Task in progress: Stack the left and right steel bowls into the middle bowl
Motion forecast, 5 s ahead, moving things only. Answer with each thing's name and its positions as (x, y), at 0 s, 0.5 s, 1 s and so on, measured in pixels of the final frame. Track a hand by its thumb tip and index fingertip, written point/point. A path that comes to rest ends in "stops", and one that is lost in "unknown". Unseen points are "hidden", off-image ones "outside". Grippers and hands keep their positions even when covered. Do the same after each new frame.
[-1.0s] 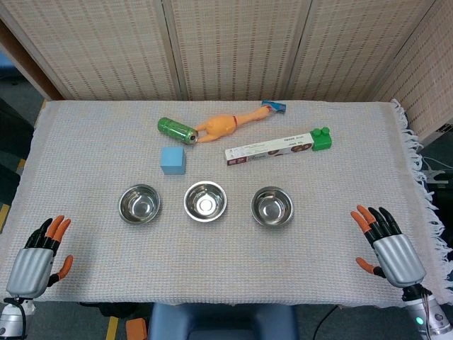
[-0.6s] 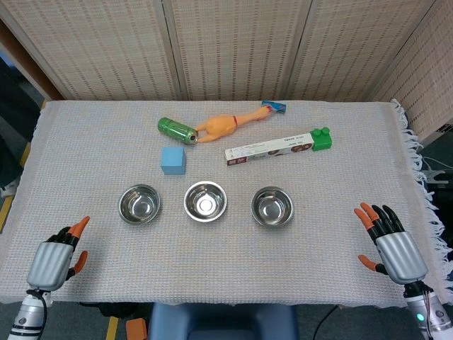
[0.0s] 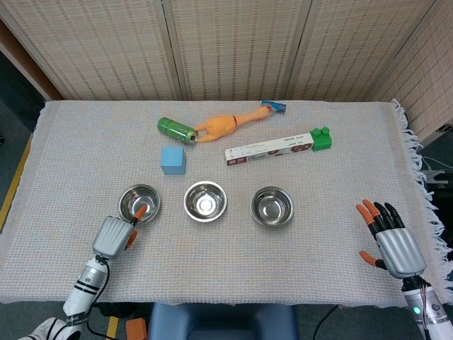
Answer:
steel bowl: (139, 204) (143, 202) (161, 196) (188, 193) (200, 199) (205, 201) stops
steel bowl: (272, 207) (272, 207) (272, 207) (272, 207) (272, 207) (272, 207) (271, 205) (270, 199) (225, 194) (205, 200) (205, 200)
left robot hand: (135, 231)/(146, 205) (139, 224)/(143, 210) (155, 216)/(157, 206) (174, 214)/(179, 201) (172, 221)/(182, 198) (120, 231)/(124, 202) (79, 240)/(76, 207) (76, 239)/(74, 206) (71, 239)/(67, 205) (69, 239)/(64, 205) (64, 243)/(58, 208)
right robot hand: (360, 252)/(357, 205) (361, 251)/(357, 205) (360, 252)/(356, 206) (357, 253)/(352, 206) (348, 251)/(342, 206) (313, 242)/(302, 200) (281, 232)/(270, 191) (274, 222)/(263, 179) (231, 218)/(217, 174) (215, 216)/(205, 182) (265, 221)/(251, 182)

